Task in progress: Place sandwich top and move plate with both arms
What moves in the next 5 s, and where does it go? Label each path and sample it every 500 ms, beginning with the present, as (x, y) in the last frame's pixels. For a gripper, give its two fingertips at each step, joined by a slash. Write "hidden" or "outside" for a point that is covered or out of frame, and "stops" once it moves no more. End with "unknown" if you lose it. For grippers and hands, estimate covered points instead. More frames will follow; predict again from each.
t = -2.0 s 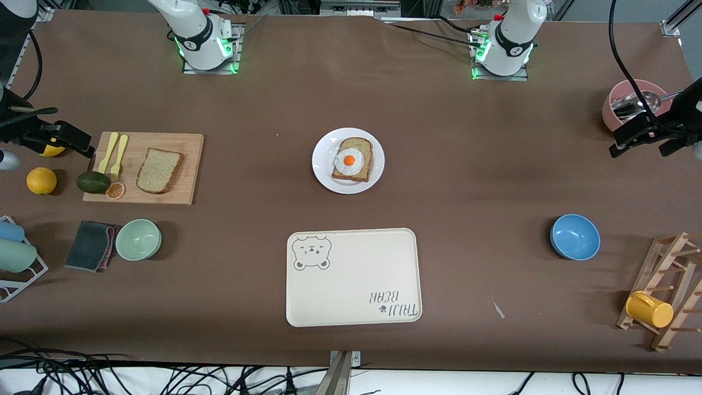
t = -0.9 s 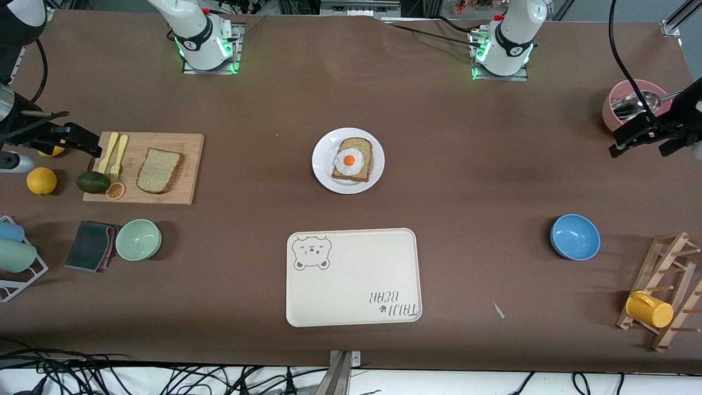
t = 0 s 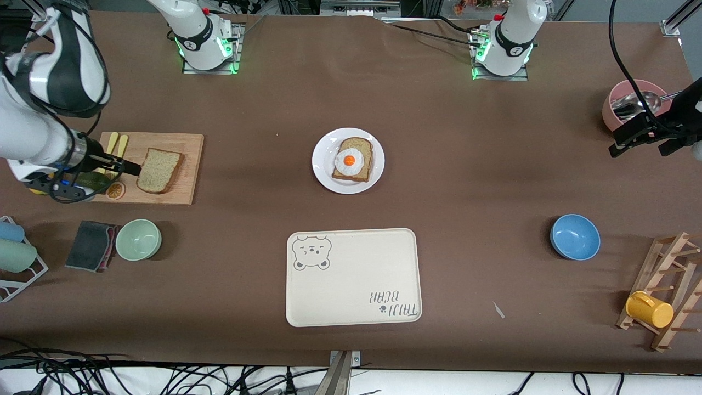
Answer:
plain bread slice: (159, 170) (159, 170) (159, 170) (159, 170) (159, 170) (160, 171) (161, 171) (164, 172) (188, 168) (218, 163) (248, 158)
robot's left gripper: (612, 153)/(658, 152) (610, 150)/(655, 149) (610, 150)/(656, 149) (609, 150)/(654, 149) (602, 149)/(648, 149) stops
robot's right gripper: (104, 162)/(137, 171) (142, 157)/(167, 168) (149, 160)/(169, 168) (152, 166)/(172, 174) (155, 171)/(174, 179) (158, 172)/(175, 179) (161, 173)/(170, 177) (165, 175)/(170, 177) (171, 176)/(173, 177) (183, 174)/(186, 175) (242, 161)/(245, 162)

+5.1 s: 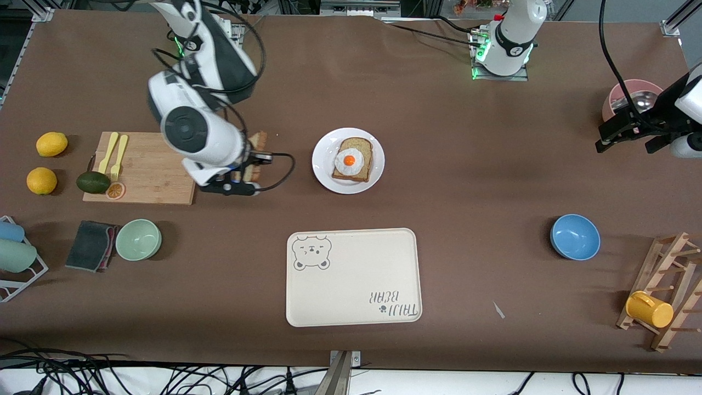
plain bread slice: (253, 157) (324, 159) (349, 159) stops
robot's left gripper: (599, 148)/(645, 149) (599, 148)/(645, 148) (603, 148)/(649, 148) (603, 148)/(649, 148) (603, 148)/(649, 148) (604, 148)/(649, 148) (604, 147)/(650, 147) (596, 153)/(640, 153) (572, 168)/(612, 168) (548, 184)/(583, 184) (504, 192)/(533, 191)
robot's right gripper: (255, 161)/(258, 161) (333, 163)/(335, 164) (344, 159)/(347, 159) (350, 156)/(352, 157) (348, 157)/(362, 160) (301, 175)/(331, 186) (243, 199)/(275, 208) (178, 200)/(214, 202) (133, 181)/(172, 181) (102, 156)/(142, 159) (79, 137)/(119, 142)

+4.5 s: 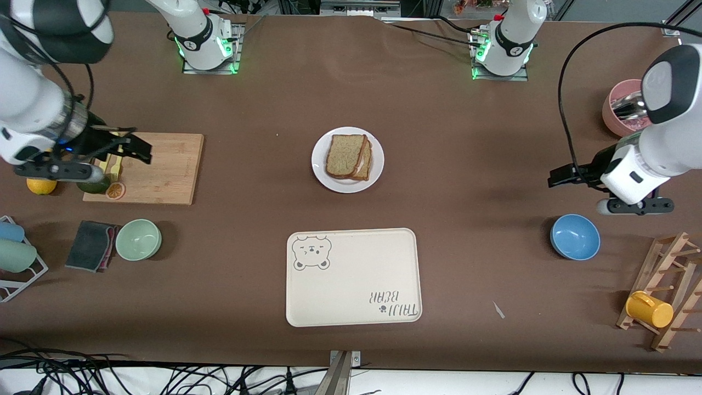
robot's left gripper: (550, 183)/(586, 183) (508, 192)/(539, 191) (461, 188)/(486, 186) (430, 187)/(451, 183) (413, 183)/(430, 183) (394, 177)/(408, 181) (383, 168)/(395, 175) (375, 162)/(389, 169) (372, 160)/(384, 166) (372, 160)/(377, 163) (374, 161)/(374, 162)
robot's right gripper: (106, 157)/(146, 160) (78, 138)/(118, 142) (71, 140)/(112, 143) (65, 141)/(107, 144) (71, 135)/(112, 138) (77, 133)/(119, 135) (77, 134)/(118, 137) (76, 135)/(118, 138) (65, 134)/(107, 138) stops

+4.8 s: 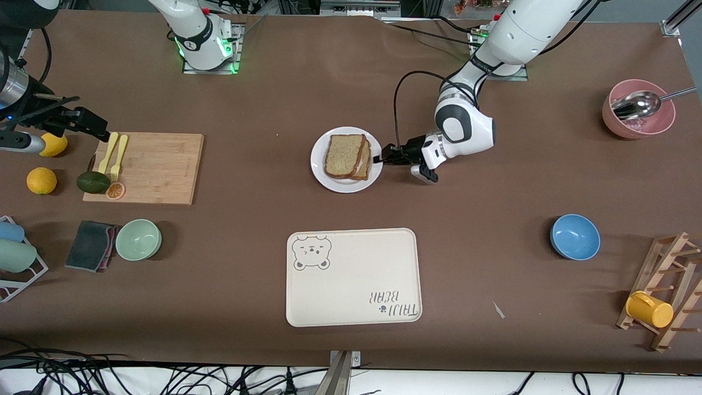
plain bread slice: (344, 156) (344, 161) (343, 168) (341, 179) (343, 201) (348, 226) (351, 247) (354, 265) (358, 277) stops
white round plate: (347, 160) (347, 165) (346, 171) (345, 183) (347, 205) (353, 229) (357, 248) (359, 266) (363, 279) stops
toast with fried egg: (351, 159) (351, 163) (351, 169) (350, 181) (353, 201) (360, 225) (364, 245) (367, 262) (371, 275) stops
robot's left gripper: (373, 161)/(376, 162) (373, 161)/(374, 162) (375, 169)/(376, 170) (374, 181)/(375, 181) (377, 199)/(377, 199) (383, 223)/(383, 223) (389, 243)/(389, 243) (388, 258)/(388, 258) (395, 271)/(396, 270) (393, 271)/(394, 271) (393, 276)/(403, 275)
robot's right gripper: (64, 134)/(106, 138) (64, 134)/(106, 138) (64, 134)/(106, 138) (64, 134)/(106, 138) (64, 134)/(105, 138) (64, 134)/(105, 138) (63, 134)/(105, 138) (63, 133)/(105, 138) (63, 133)/(105, 138) (59, 133)/(99, 138) (50, 134)/(89, 141)

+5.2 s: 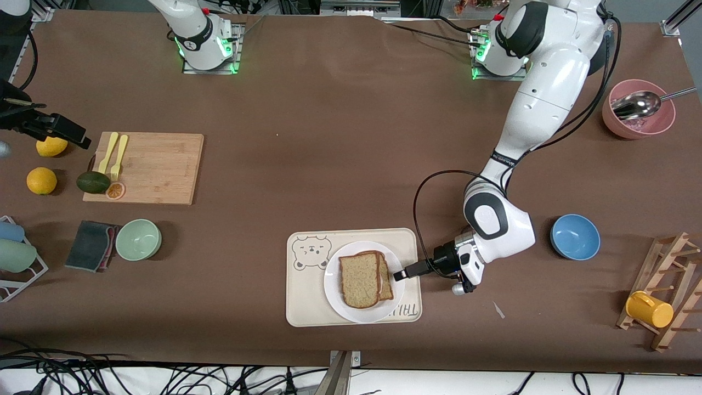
robot's left gripper: (394, 278)/(406, 275) (404, 286)/(419, 281) (426, 291)/(447, 284) (472, 278)/(500, 274) (519, 237)/(553, 233) (565, 176)/(606, 170) (567, 147)/(607, 143) stops
robot's right gripper: (48, 137)/(87, 144) (45, 146)/(85, 152) (53, 137)/(93, 144) (57, 136)/(98, 142) (62, 138)/(104, 143) (69, 139)/(111, 143) (64, 141)/(106, 146) stops

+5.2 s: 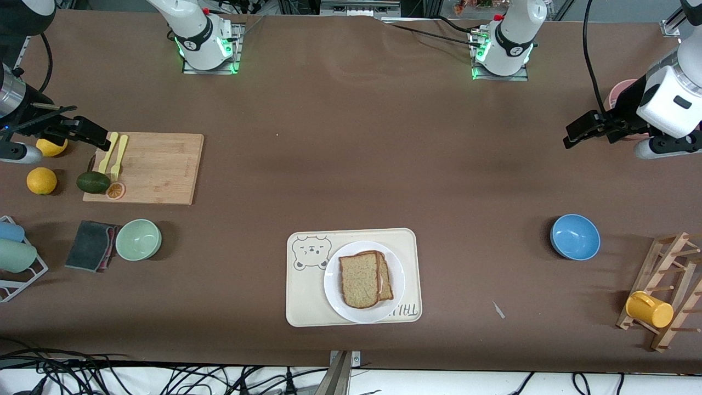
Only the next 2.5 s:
robot's left gripper: (566, 143)/(607, 139) (571, 147)/(613, 141) (575, 147)/(618, 141) stops
robot's right gripper: (65, 142)/(107, 147) (65, 142)/(107, 147) (66, 142)/(108, 147) (88, 160)/(129, 162) (146, 189)/(184, 189) (175, 206)/(212, 206)

